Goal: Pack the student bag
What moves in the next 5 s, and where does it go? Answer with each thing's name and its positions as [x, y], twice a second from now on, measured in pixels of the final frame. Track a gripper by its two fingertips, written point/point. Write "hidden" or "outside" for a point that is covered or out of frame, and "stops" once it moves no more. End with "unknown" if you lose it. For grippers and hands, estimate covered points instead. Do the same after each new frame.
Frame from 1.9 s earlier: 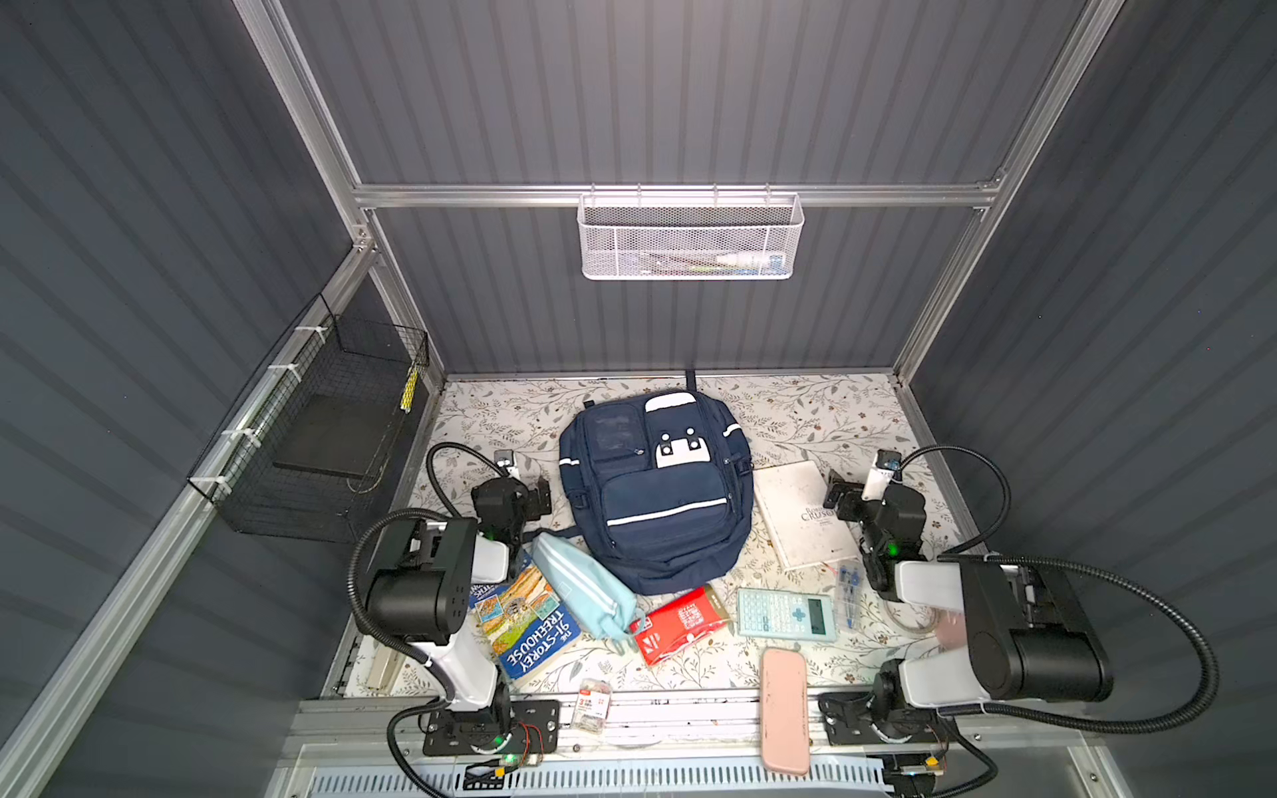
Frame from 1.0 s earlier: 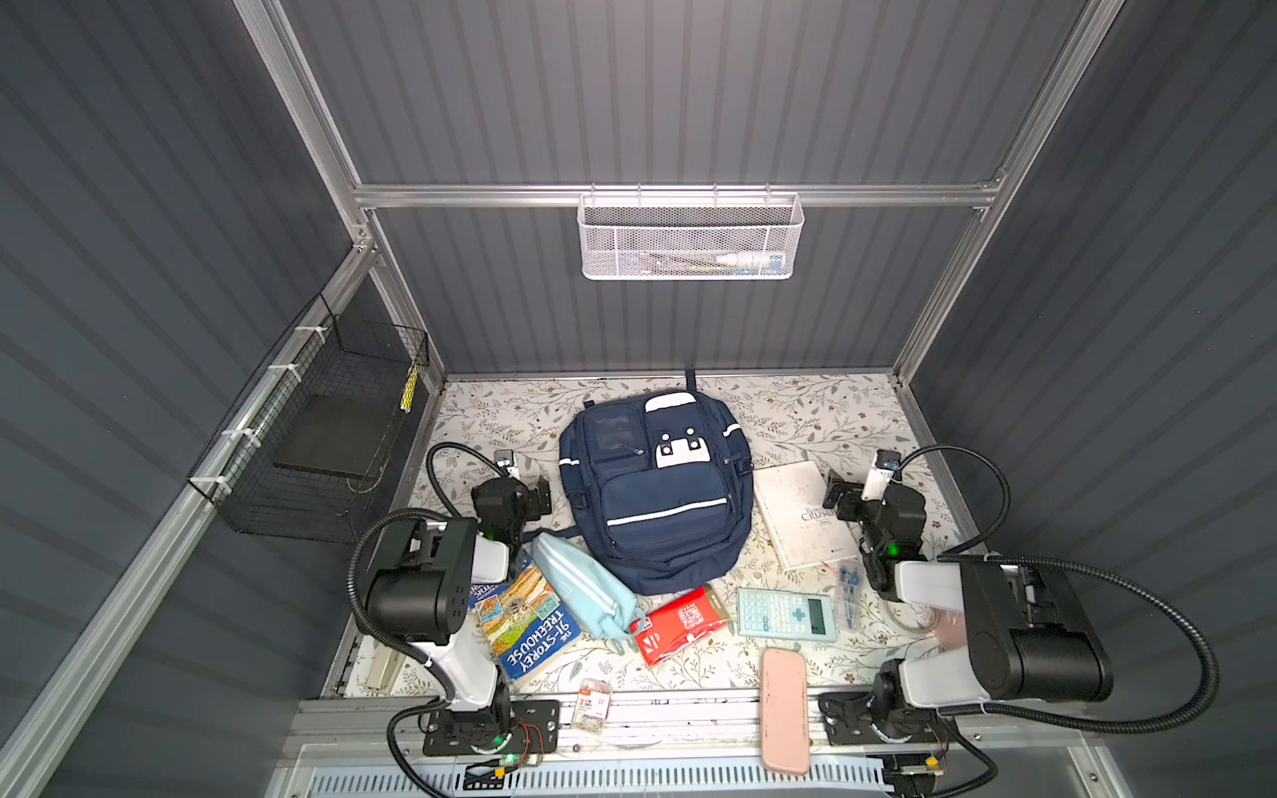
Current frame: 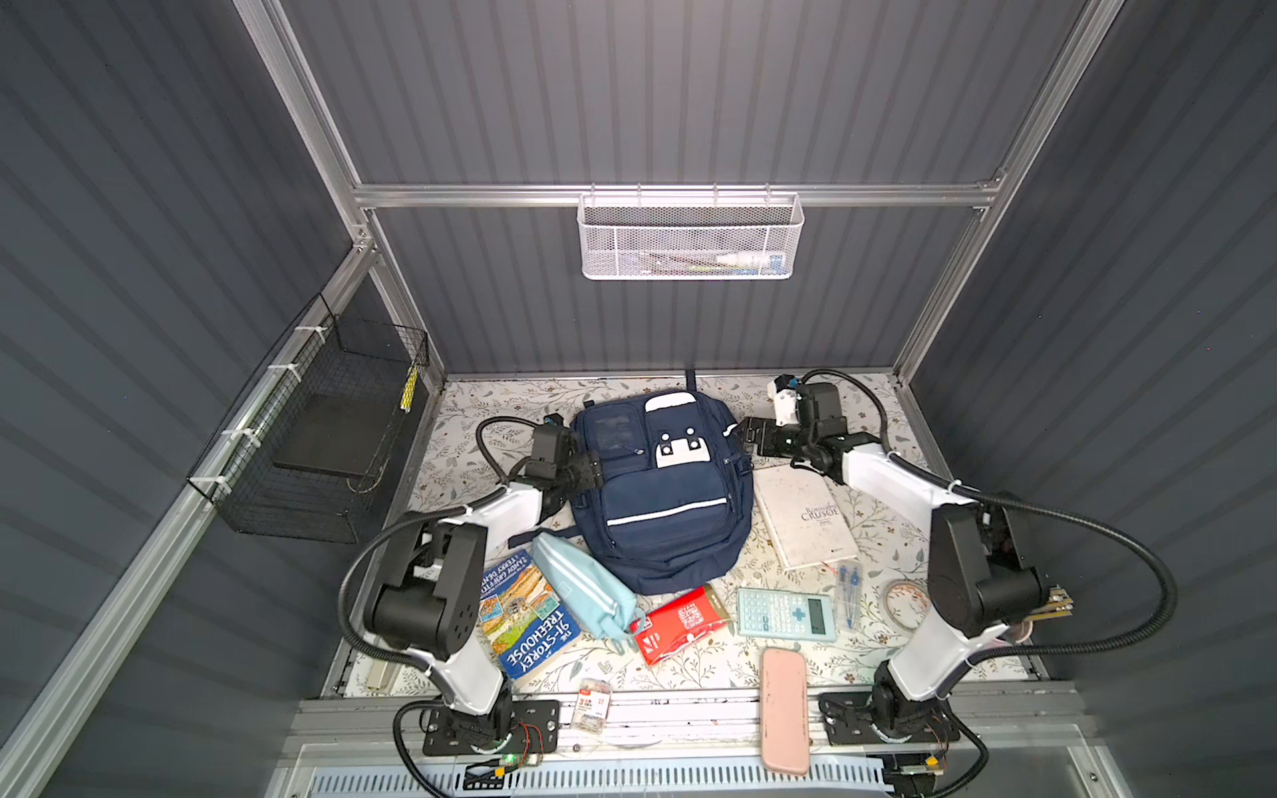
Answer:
navy blue backpack: [660, 489] [664, 480] [668, 472] [670, 467] [674, 467] [668, 457] [662, 451] [657, 445] [648, 439] [635, 433] [631, 439]
left gripper: [601, 475]/[587, 451] [622, 449]/[611, 428] [644, 424]/[636, 405] [636, 438]/[630, 420] [611, 483]/[606, 467] [597, 468]/[593, 456] [611, 471]/[607, 460] [632, 481]/[627, 470] [663, 493]/[656, 483] [704, 509]/[696, 499] [708, 491]/[702, 483]
right gripper: [740, 443]/[742, 421] [747, 455]/[749, 436] [754, 467]/[756, 452] [757, 476]/[760, 464] [715, 525]/[717, 513] [676, 529]/[679, 518] [684, 514]/[688, 504] [704, 497]/[707, 489] [708, 480]/[710, 472] [702, 459]/[706, 451] [706, 465]/[710, 457]

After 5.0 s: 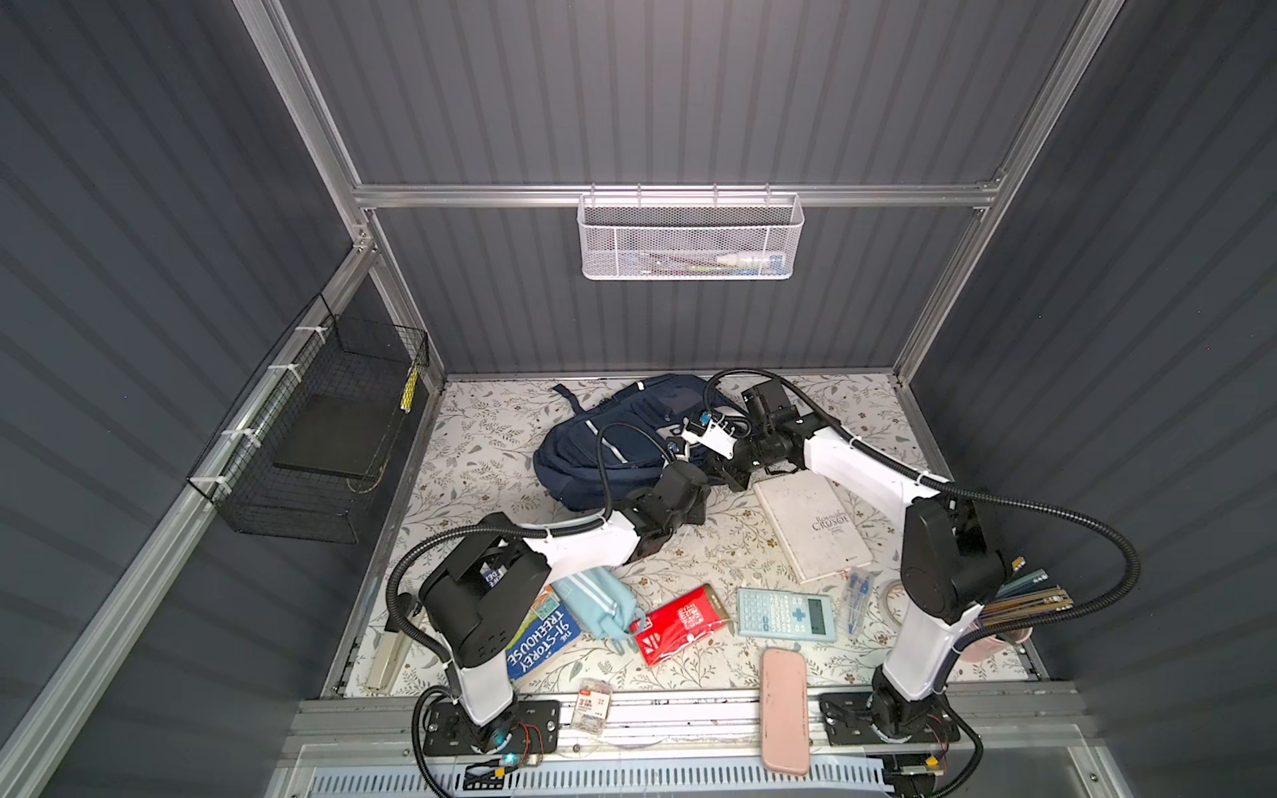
navy blue backpack: [631, 439] [629, 439] [638, 437] [642, 438] [649, 444] [653, 447] [658, 447] [667, 456] stops
left gripper: [708, 491]/[702, 483] [682, 489]/[676, 481] [663, 499]/[657, 493] [642, 504]/[638, 498] [656, 511]/[652, 505] [626, 503]/[624, 497] [625, 507]/[623, 501] [668, 523]/[666, 517] [647, 512]/[645, 506] [629, 501]/[626, 495] [631, 500]/[629, 494]
right gripper: [706, 465]/[710, 457] [702, 467]/[706, 459] [710, 477]/[714, 469] [720, 473]/[724, 465] [705, 503]/[708, 495] [704, 506]/[706, 498] [705, 505]/[707, 497] [708, 522]/[710, 514] stops

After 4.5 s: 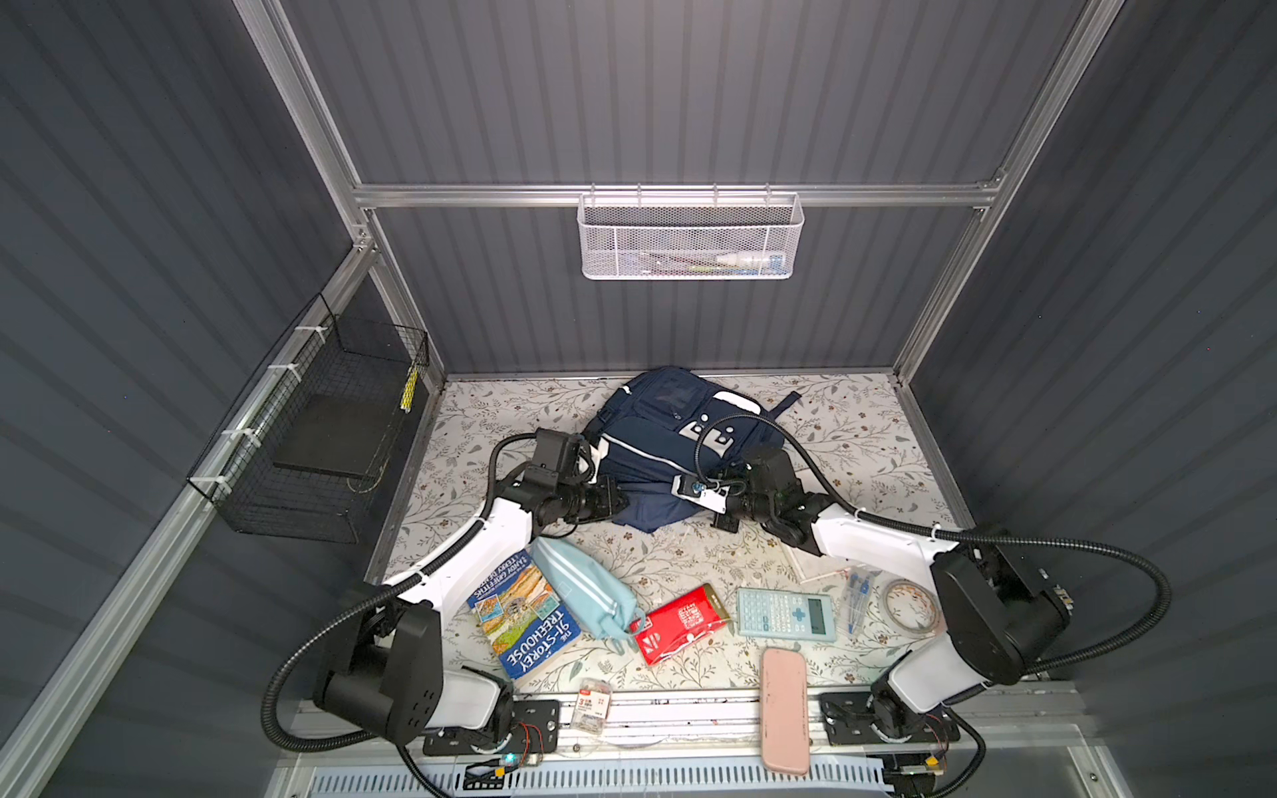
navy blue backpack: [676, 449] [672, 450] [668, 450] [664, 451] [664, 453] [664, 455] [666, 454] [668, 453] [645, 458] [627, 459] [622, 455]
left gripper: [629, 501]/[626, 495] [631, 500]/[629, 494] [633, 499]/[630, 493] [635, 499]/[632, 493] [655, 511]/[653, 505] [676, 523]/[674, 517] [657, 513]/[655, 507] [638, 503]/[636, 497] [665, 519]/[663, 513] [679, 528]/[677, 522] [675, 526]/[673, 520]

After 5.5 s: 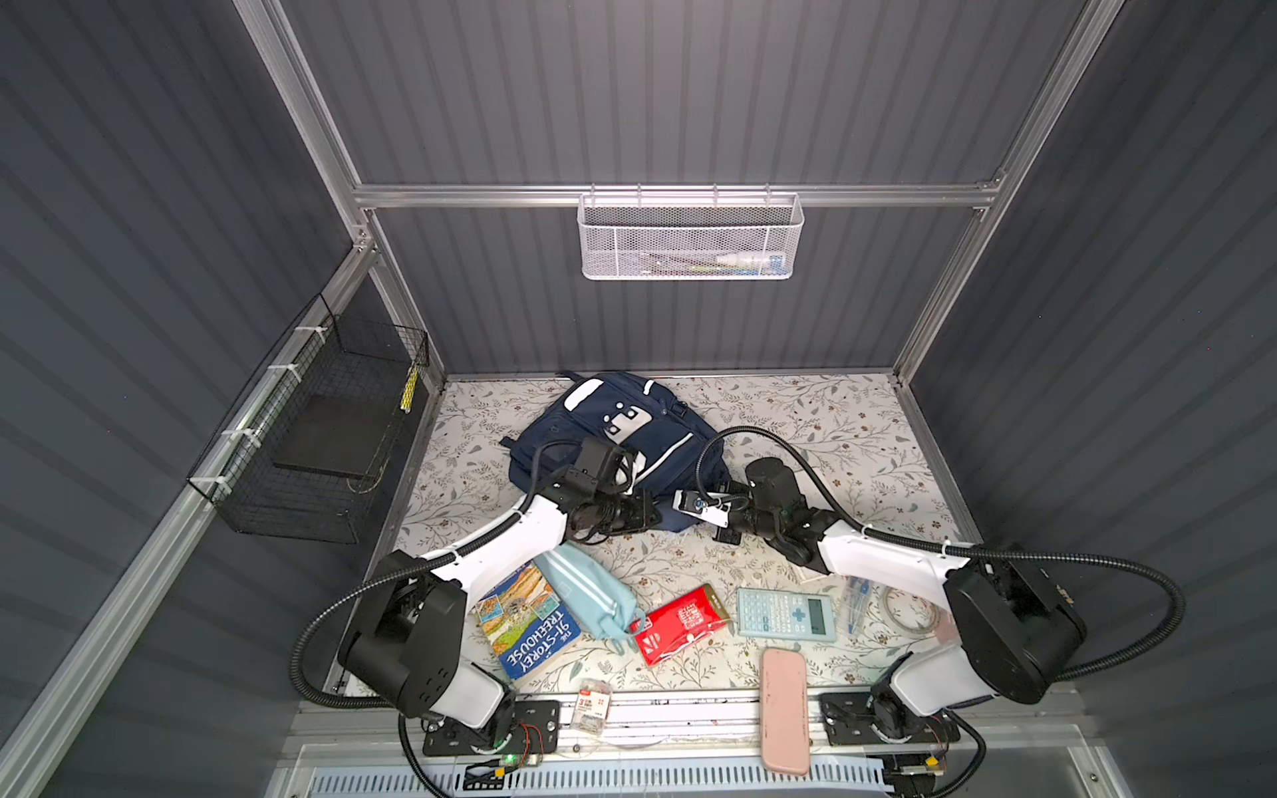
left gripper: [660, 517]/[658, 511] [662, 521]/[660, 515] [660, 521]/[658, 515] [647, 512]/[645, 506] [615, 499]/[613, 493] [598, 490]/[596, 484] [577, 487]/[575, 481] [581, 490]/[579, 482] [670, 483]/[671, 467] [709, 487]/[713, 468] [718, 486]/[722, 468]
right gripper: [702, 525]/[704, 517] [684, 520]/[686, 512] [681, 520]/[683, 512] [690, 518]/[692, 510] [699, 516]/[701, 508] [704, 515]/[706, 507] [713, 516]/[715, 508] [728, 511]/[730, 501] [758, 485]/[759, 462] [791, 487]/[794, 459] [814, 502]/[821, 472]

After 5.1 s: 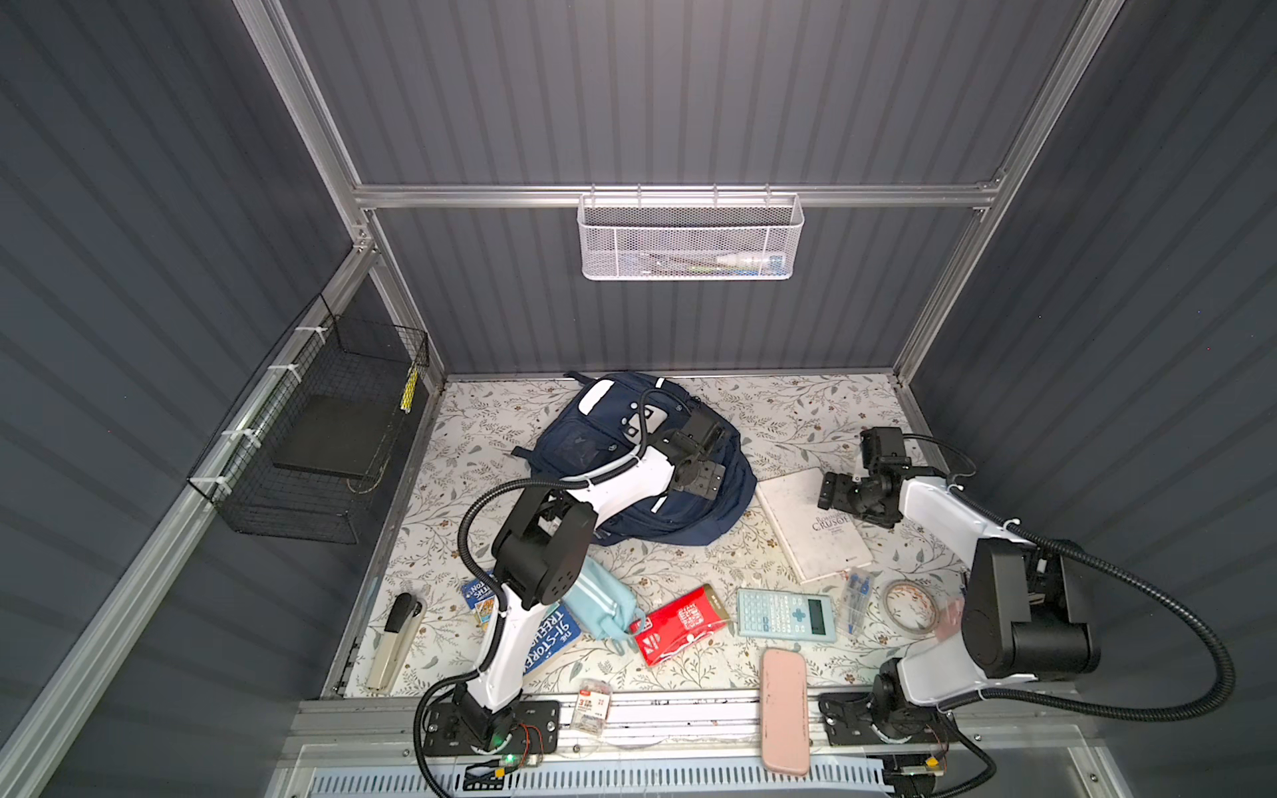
white book: [814, 527] [814, 527] [816, 525] [816, 509] [808, 500] [803, 503] [799, 487] [800, 464] [800, 453] [804, 462] [823, 467]
left gripper: [720, 485]/[724, 467] [802, 493]/[802, 473] [798, 531]/[794, 507] [802, 517]/[804, 499] [801, 511]/[804, 499] [796, 515]/[800, 508] [791, 499]/[793, 493] [793, 477]/[794, 471] [790, 467]/[790, 461] [767, 470]/[769, 460] [719, 467]/[724, 449]
right gripper: [818, 505]/[826, 475] [822, 507]/[832, 477] [820, 509]/[832, 481] [824, 503]/[840, 479] [817, 496]/[831, 480] [813, 481]/[821, 473] [815, 459]/[818, 453] [805, 455]/[805, 449] [810, 449]/[810, 443] [813, 458]/[814, 452] [832, 463]/[834, 457]

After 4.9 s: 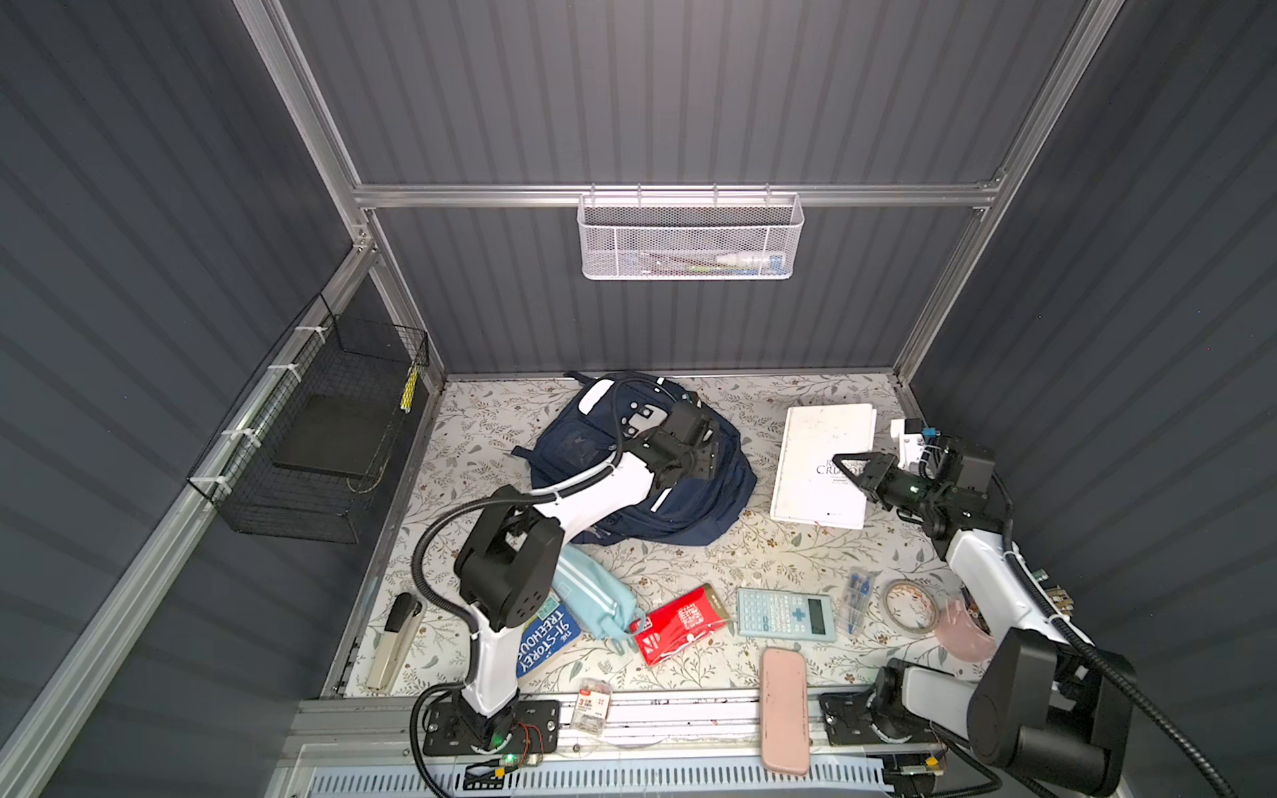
white book: [824, 465] [820, 475] [784, 481] [722, 457] hidden hidden hidden hidden hidden hidden hidden
left gripper: [712, 469]/[718, 449] [746, 461]/[746, 449] [714, 417]/[714, 409] [694, 409]/[694, 401] [685, 398]/[685, 390] [677, 404]/[677, 396] [664, 423]/[663, 403] [620, 478]/[616, 455] [564, 545]/[558, 524] [530, 582]/[523, 563] [528, 574]/[523, 558]
right gripper: [832, 461]/[834, 455] [830, 471]/[832, 465] [792, 477]/[794, 471] [732, 451]/[734, 445] [691, 459]/[693, 450] [729, 434]/[748, 423] [724, 473]/[734, 452] [662, 528]/[665, 504] [589, 580]/[590, 556] [544, 606]/[544, 584] [541, 597]/[542, 576]

